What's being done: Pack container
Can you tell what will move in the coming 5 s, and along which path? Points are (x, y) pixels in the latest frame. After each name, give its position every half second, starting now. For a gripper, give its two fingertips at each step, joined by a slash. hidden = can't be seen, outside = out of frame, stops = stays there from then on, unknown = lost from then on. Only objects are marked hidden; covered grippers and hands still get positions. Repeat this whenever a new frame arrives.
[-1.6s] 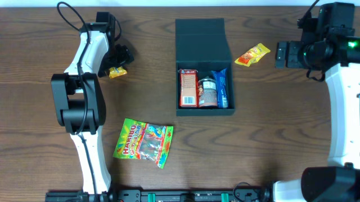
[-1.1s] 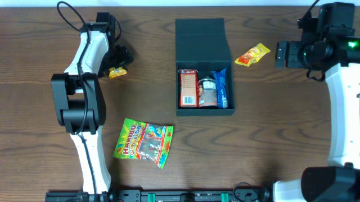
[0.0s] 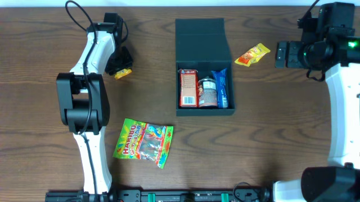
small yellow candy packet: (121, 70) (123, 72) (138, 68) hidden hidden hidden (212, 74) (211, 74) stops
robot's left gripper: (115, 72)/(123, 69) (118, 77)/(124, 76) (137, 67)/(143, 66) (189, 68)/(196, 65) (199, 61)/(204, 55) (206, 66)/(209, 61) (207, 69)/(211, 61) (206, 70)/(210, 62) (192, 71)/(208, 60) (127, 98)/(152, 81) (124, 130)/(149, 107)

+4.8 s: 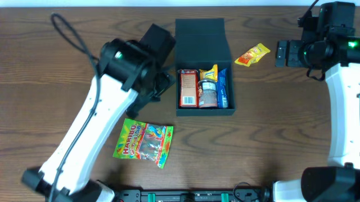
robot's left gripper: (133, 108)/(158, 87) (128, 159)/(145, 133) (139, 164)/(150, 139) (144, 158)/(154, 135) stops
robot's right gripper: (276, 54)/(310, 55) (277, 54)/(310, 55) (277, 54)/(310, 55) (277, 54)/(310, 55) (258, 54)/(288, 55) (206, 54)/(217, 55) (214, 67)/(214, 67) (214, 69)/(214, 69) (217, 76)/(217, 76) (276, 48)/(279, 50) (253, 42)/(269, 61)

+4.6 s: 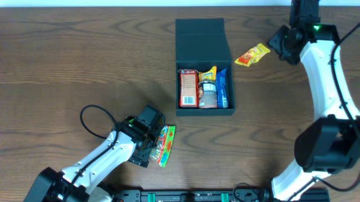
yellow and orange snack packet: (253, 54) (253, 54) (253, 54) (252, 55) (255, 58) (264, 62) (254, 75) (227, 96) (221, 99) (218, 95) (221, 94)
robot's right gripper: (272, 42)/(287, 54) (252, 42)/(267, 62) (245, 46)/(259, 66) (249, 52)/(256, 61) (252, 57)/(255, 60) (265, 64)/(268, 66) (267, 68)/(270, 69) (223, 81)/(229, 82) (220, 103)/(228, 104) (219, 95)/(219, 95) (226, 94)/(235, 93)

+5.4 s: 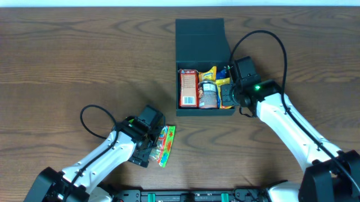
green Haribo gummy bag: (146, 141) (146, 141) (146, 141) (146, 139) (147, 138) (147, 136) (148, 132) (150, 127) (150, 123) (150, 121) (151, 109)
robot's left gripper: (144, 158)/(154, 134) (144, 158)/(154, 134) (144, 158)/(154, 134) (144, 158)/(154, 134) (145, 157)/(155, 133) (145, 153)/(155, 129) (150, 146)/(159, 122) (154, 143)/(157, 118) (159, 134)/(160, 123) (157, 131)/(158, 127) (130, 132)/(133, 131)
robot's right gripper: (230, 94)/(230, 94) (228, 99)/(228, 99) (229, 82)/(229, 82) (225, 87)/(225, 87) (258, 69)/(261, 69) (280, 76)/(308, 90) stops

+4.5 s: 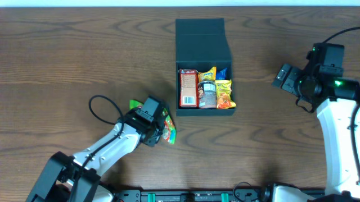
green Haribo gummy bag: (150, 121) (151, 109) (152, 98) (170, 86) (187, 82) (195, 87) stops
robot's left gripper: (157, 131)/(158, 127) (130, 132)/(133, 131) (145, 108)/(148, 109) (167, 97)/(170, 98) (182, 91)/(186, 92) (189, 93)/(192, 94) (191, 92)/(195, 94) (185, 82)/(196, 86) (188, 66)/(188, 67) (189, 74)/(189, 75) (192, 65)/(193, 66)

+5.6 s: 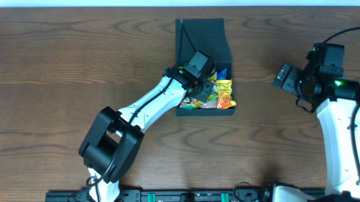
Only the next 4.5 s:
robot's left gripper: (202, 89)/(203, 89) (204, 92)/(204, 92) (213, 104)/(214, 104) (209, 102)/(209, 102) (206, 99)/(206, 99) (141, 83)/(142, 83) (66, 94)/(96, 86) stops
robot's right gripper: (279, 76)/(307, 90) (278, 76)/(306, 90) (278, 76)/(307, 90) (278, 76)/(306, 90) (278, 76)/(306, 90) (278, 75)/(306, 89) (264, 67)/(287, 75) (271, 40)/(271, 40) (244, 37)/(244, 37) (233, 50)/(233, 50)

